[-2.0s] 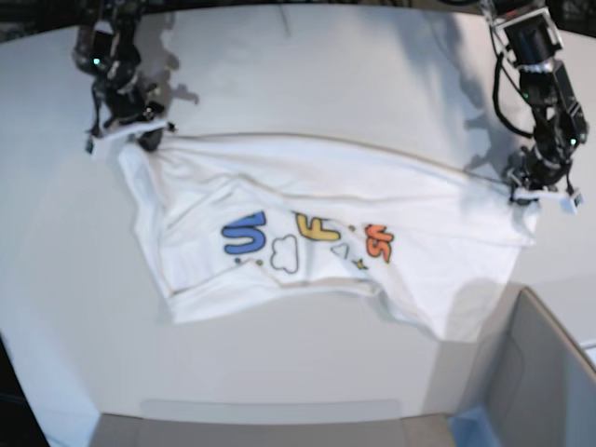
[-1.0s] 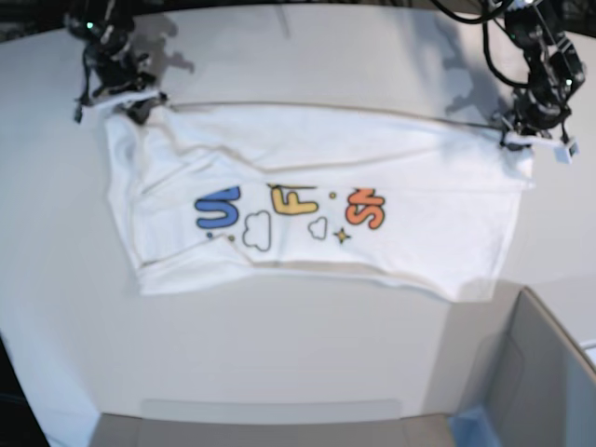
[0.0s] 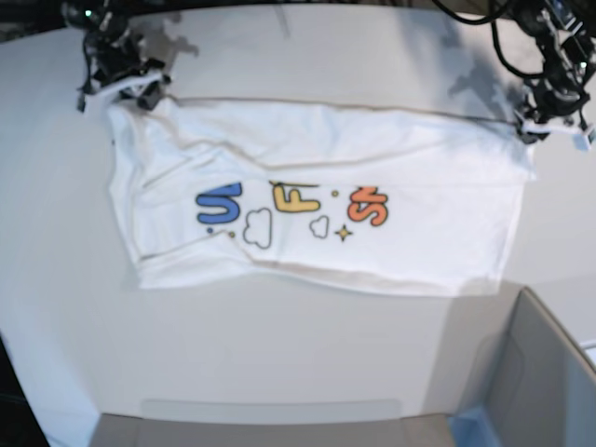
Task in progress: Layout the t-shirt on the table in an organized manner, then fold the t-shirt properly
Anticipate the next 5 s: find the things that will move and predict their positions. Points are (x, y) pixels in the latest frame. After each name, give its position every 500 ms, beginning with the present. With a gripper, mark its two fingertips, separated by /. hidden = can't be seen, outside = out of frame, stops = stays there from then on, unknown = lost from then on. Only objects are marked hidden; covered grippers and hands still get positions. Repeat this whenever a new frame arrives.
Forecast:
white printed t-shirt: (316, 195) (313, 194) (311, 193) (311, 193) (310, 192) (304, 183) (290, 166) stops
robot's left gripper: (525, 134)/(515, 142) (546, 136)/(537, 145) (548, 156)/(539, 165) (464, 205)/(451, 210) (454, 167)/(443, 172) (451, 143)/(440, 148) (447, 133)/(433, 136) (458, 206)/(443, 210) (475, 263)/(457, 271) (483, 264)/(465, 269) (490, 249)/(471, 253)
robot's right gripper: (143, 107)/(130, 100) (75, 124)/(64, 114) (38, 123)/(29, 111) (150, 200)/(134, 195) (201, 190)/(185, 186) (174, 161)/(160, 156) (137, 153)/(122, 147) (136, 179)/(121, 173) (158, 173)/(142, 169) (162, 168)/(146, 164) (169, 168)/(154, 163)

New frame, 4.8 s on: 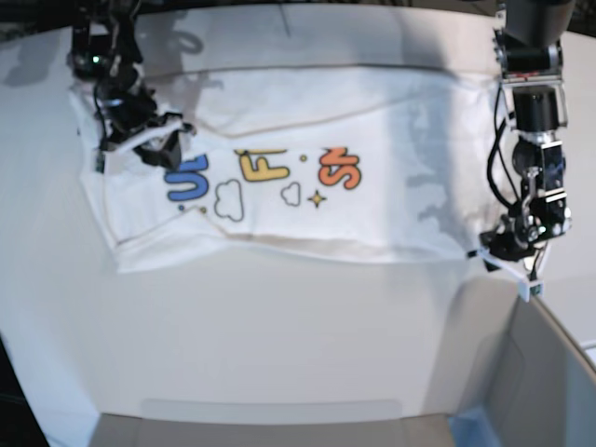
robot's left gripper: (492, 260)/(472, 263) (490, 247)/(470, 251) (474, 248)/(455, 251) (465, 251)/(463, 252) (462, 251)/(459, 251) (479, 241)/(477, 241) (474, 216)/(472, 216) stops
robot's right gripper: (169, 168)/(153, 163) (169, 167)/(154, 163) (168, 163)/(153, 159) (168, 160)/(153, 156) (168, 162)/(152, 157) (167, 175)/(151, 170) (124, 225)/(109, 218) (102, 245)/(93, 234) (114, 252)/(106, 240) (143, 257)/(135, 246) (145, 262)/(136, 251)

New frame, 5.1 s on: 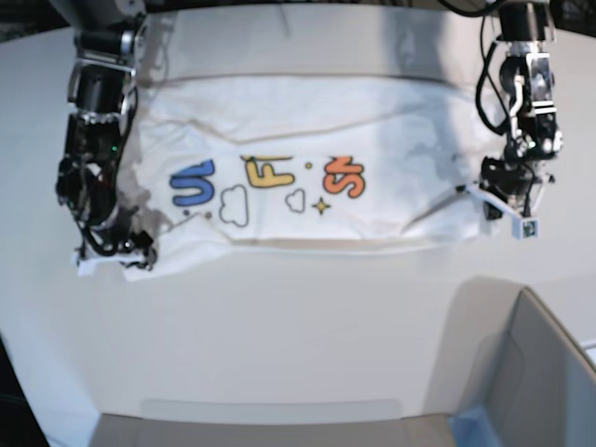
white printed t-shirt: (292, 168) (293, 170) (293, 170) (297, 167) (301, 164) (302, 158) (299, 148) (297, 139) (295, 134) (293, 132) (293, 127)
robot's left gripper: (474, 216)/(472, 216) (474, 216)/(472, 216) (467, 215)/(465, 215) (491, 226)/(489, 227) (500, 238)/(498, 239) (497, 222)/(495, 223) (493, 195)/(491, 195) (503, 181)/(502, 181) (501, 160)/(499, 160) (500, 158)/(498, 158) (503, 148)/(487, 151)
robot's right gripper: (147, 262)/(139, 250) (161, 268)/(153, 256) (161, 262)/(160, 261) (158, 262)/(157, 261) (155, 240)/(154, 239) (123, 218)/(123, 217) (125, 188)/(125, 187) (139, 139)/(138, 138) (143, 114)/(142, 113) (145, 104)/(144, 104) (168, 84)/(168, 83)

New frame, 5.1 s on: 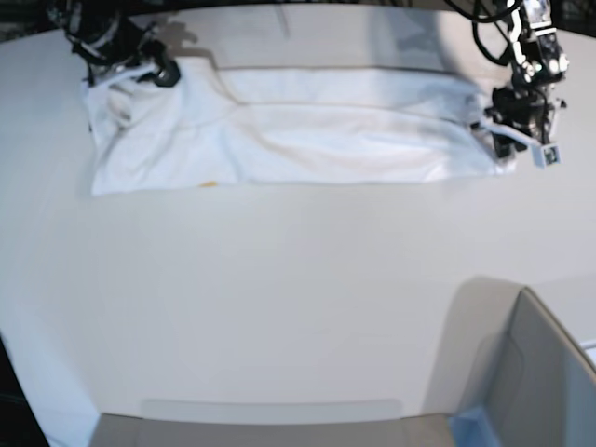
robot's left gripper: (503, 149)/(488, 151) (542, 147)/(528, 155) (556, 147)/(543, 156) (505, 173)/(490, 180) stops
robot's right gripper: (169, 83)/(168, 83) (170, 84)/(167, 81) (182, 80)/(177, 76) (209, 62)/(204, 58) (175, 77)/(169, 73) (207, 69)/(193, 60) (221, 84)/(205, 78) (134, 136)/(121, 125) (135, 136)/(123, 123) (143, 142)/(138, 137) (134, 156)/(133, 155)

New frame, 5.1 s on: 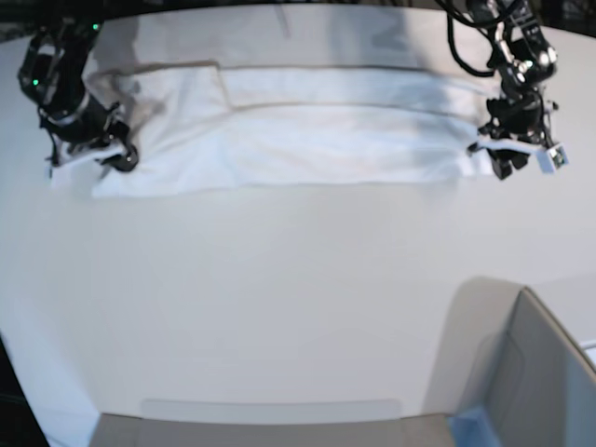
robot's left gripper: (503, 170)/(488, 176) (504, 170)/(489, 176) (464, 168)/(448, 173) (487, 140)/(471, 145) (479, 120)/(465, 126) (489, 167)/(473, 172) (502, 159)/(487, 164) (491, 166)/(472, 170) (507, 156)/(485, 159) (500, 157)/(481, 159) (495, 166)/(493, 166)
robot's right gripper: (129, 164)/(128, 163) (130, 141)/(129, 139) (112, 144)/(100, 130) (62, 174)/(52, 157) (187, 206)/(168, 198) (288, 146)/(265, 146) (264, 147)/(242, 145) stops

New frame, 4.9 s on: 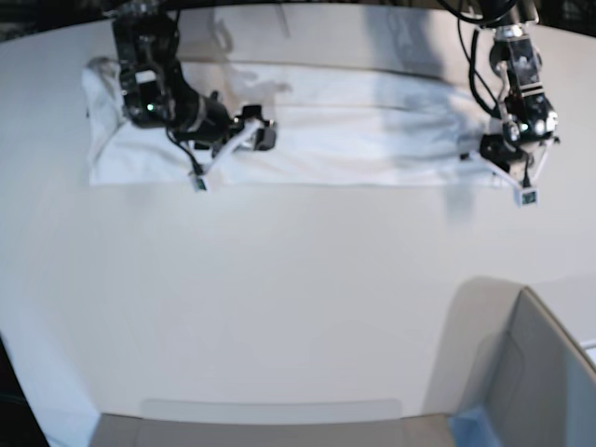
robot's left gripper: (493, 166)/(490, 166) (500, 173)/(498, 173) (509, 184)/(504, 184) (558, 203)/(538, 209) (533, 173)/(514, 178) (532, 156)/(515, 163) (530, 158)/(519, 163) (528, 154)/(511, 161) (507, 149)/(490, 156) (491, 151)/(475, 152) (483, 147)/(480, 147)

